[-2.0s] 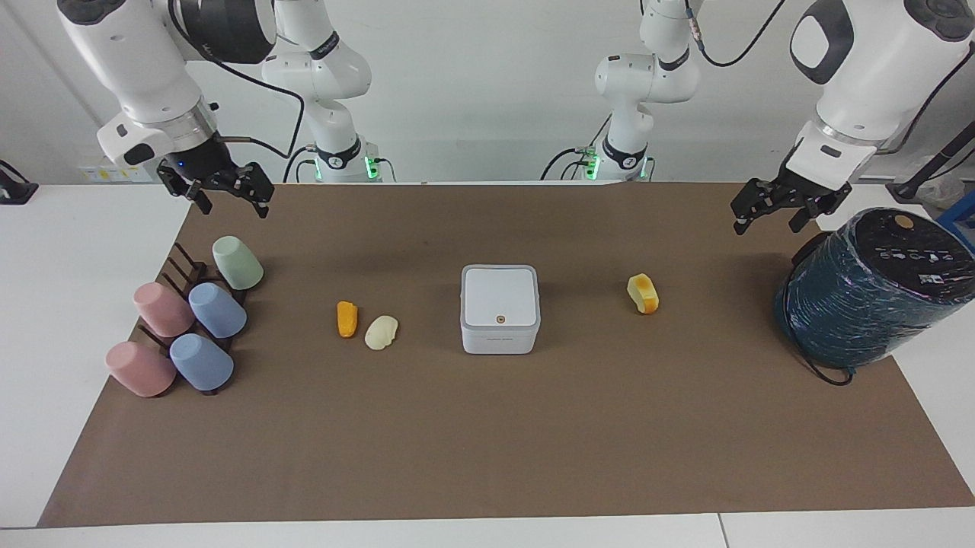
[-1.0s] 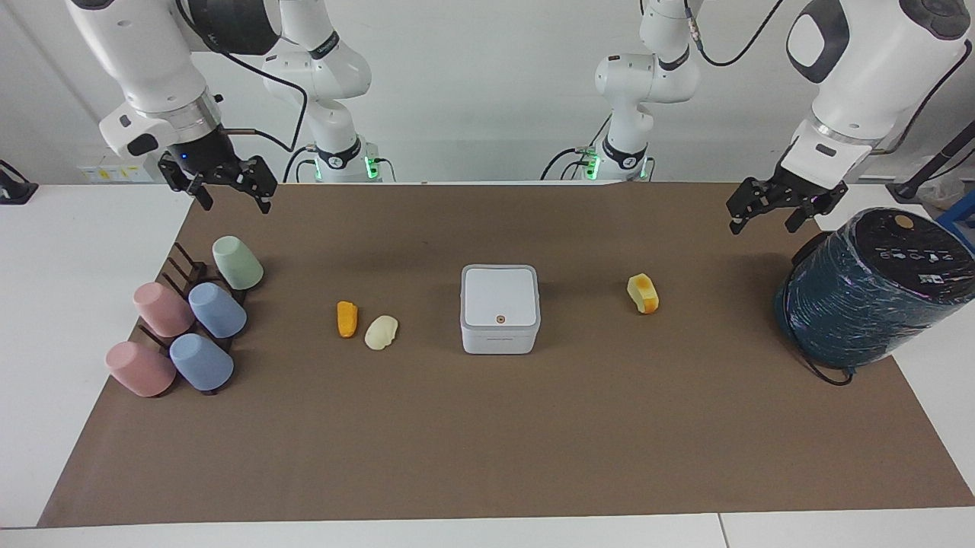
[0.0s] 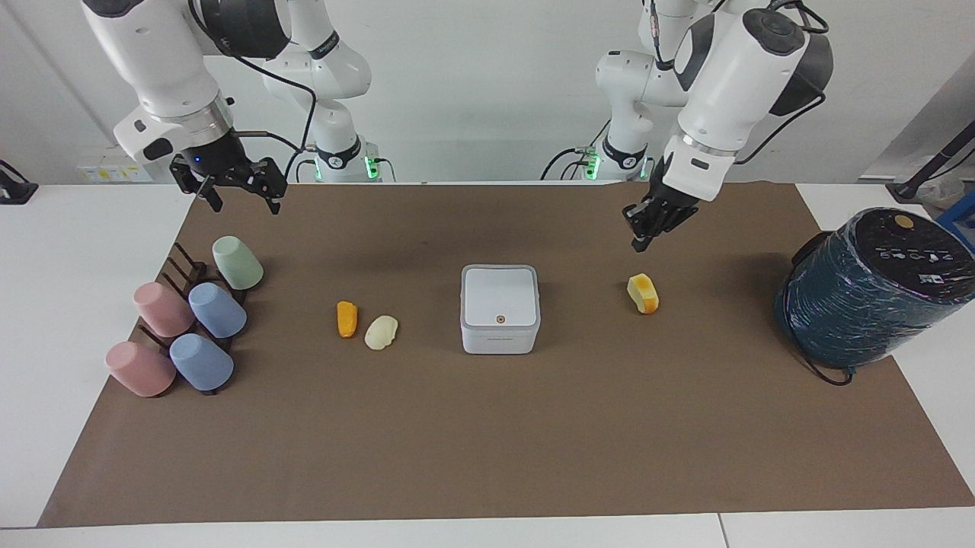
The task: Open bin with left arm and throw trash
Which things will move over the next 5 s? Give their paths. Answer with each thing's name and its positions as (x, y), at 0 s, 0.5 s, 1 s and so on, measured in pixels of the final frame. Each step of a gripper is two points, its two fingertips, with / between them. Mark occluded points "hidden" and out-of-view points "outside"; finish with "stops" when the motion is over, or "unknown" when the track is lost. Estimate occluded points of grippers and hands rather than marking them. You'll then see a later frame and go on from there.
orange food piece: (347, 318) (347, 318) (347, 318) (347, 318) (347, 318) (347, 318) (347, 318) (327, 302) (316, 286) (331, 281) (352, 281)
robot's left gripper: (622, 250)/(623, 250) (546, 278)/(547, 278) (520, 287)/(520, 287) (498, 303)/(498, 303) (497, 319)/(498, 319) (497, 320)/(497, 320) (496, 320)/(497, 320) (496, 320)/(497, 320) (498, 316)/(498, 316) (507, 310)/(507, 310) (564, 279)/(565, 279)
robot's right gripper: (220, 208)/(274, 210) (224, 229)/(278, 230) (263, 284)/(314, 281) (302, 319)/(349, 312) (315, 319)/(358, 310) (325, 320)/(359, 312) (339, 319)/(356, 315) (321, 301)/(340, 298) (309, 279)/(330, 277) (326, 276)/(346, 274) (338, 278)/(358, 276)

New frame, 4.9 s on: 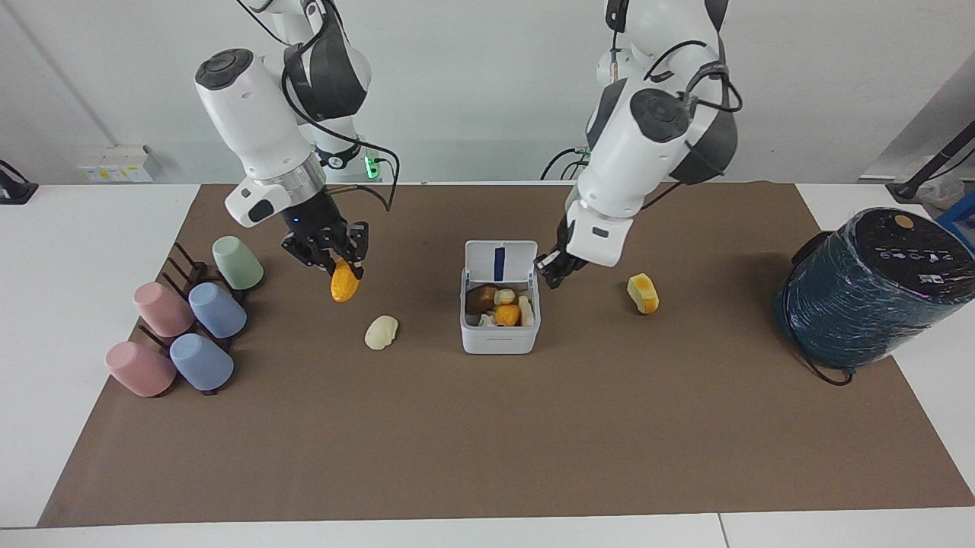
orange food piece: (344, 282) (392, 280) (452, 292) (490, 292) (480, 306) (475, 312) stops
yellow bread piece: (643, 294) (643, 294) (643, 294) (643, 294) (643, 294) (643, 294) (643, 294) (642, 296) (642, 297) (633, 295) (551, 282)
robot's left gripper: (549, 286)/(550, 286) (652, 259)/(653, 259) (746, 260)/(751, 259) (700, 286)/(738, 280) (669, 295)/(706, 291) (659, 296)/(693, 292) (634, 299)/(667, 296) (637, 300)/(657, 298) (649, 302)/(651, 302) (634, 295)/(637, 295) (535, 281)/(537, 280)
robot's right gripper: (338, 278)/(357, 276) (389, 278)/(408, 276) (459, 295)/(478, 290) (484, 292)/(502, 286) (474, 297)/(509, 285) (434, 300)/(481, 286) (336, 308)/(384, 303) (340, 329)/(383, 327) (358, 329)/(399, 329) (371, 330)/(395, 330) (371, 336)/(381, 336)

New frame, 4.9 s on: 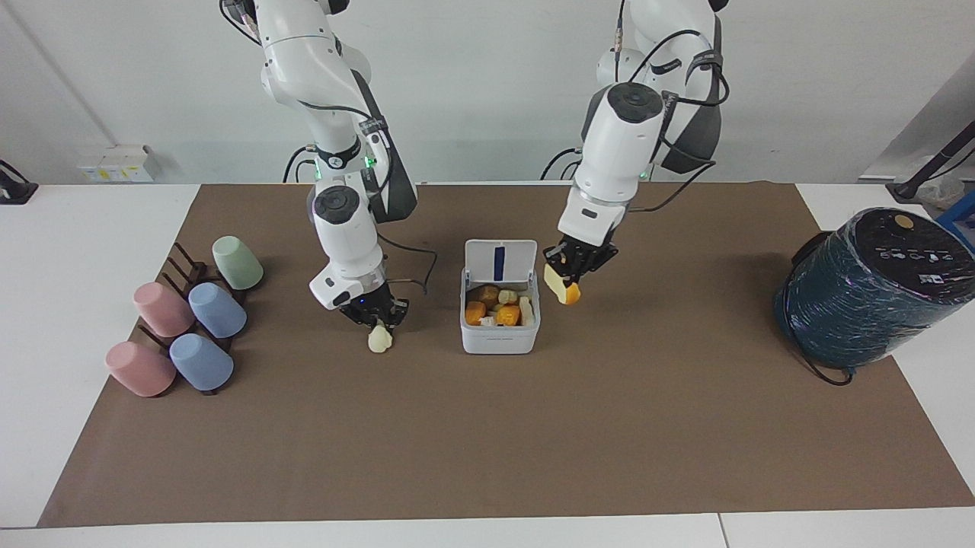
cream dumpling-shaped piece: (379, 336) (349, 328) (348, 325) (380, 316) (455, 295) (483, 299) (490, 307) (493, 308) (493, 307) (494, 304) (493, 299)
yellow bread piece: (562, 283) (501, 279) (501, 307) (504, 316) stops
robot's left gripper: (545, 282)/(547, 282) (494, 277)/(508, 275) (481, 275)/(525, 269) (528, 280)/(571, 269) (684, 263)/(728, 253) (724, 232)/(775, 228) (716, 237)/(766, 234) (713, 240)/(763, 237) (714, 241)/(764, 238) (718, 246)/(768, 242) (720, 249)/(771, 247)
robot's right gripper: (374, 335)/(385, 336) (350, 323)/(356, 323) (350, 320)/(356, 320) (370, 315)/(376, 315) (459, 286)/(465, 285) (489, 292)/(495, 292) (490, 301)/(495, 301) (495, 300)/(502, 300) (491, 300)/(508, 299) (491, 300)/(515, 298) (486, 289)/(522, 284)

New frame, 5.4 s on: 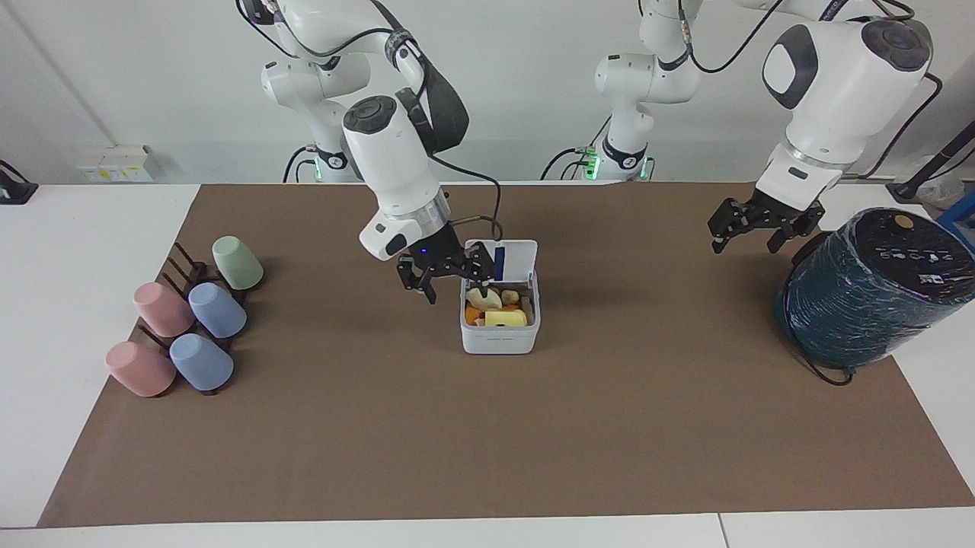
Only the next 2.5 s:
robot's right gripper: (438, 299)/(485, 293) (335, 319)/(389, 320) (249, 249)/(306, 253) (211, 221)/(266, 225) (192, 213)/(246, 213) (202, 211)/(257, 210)

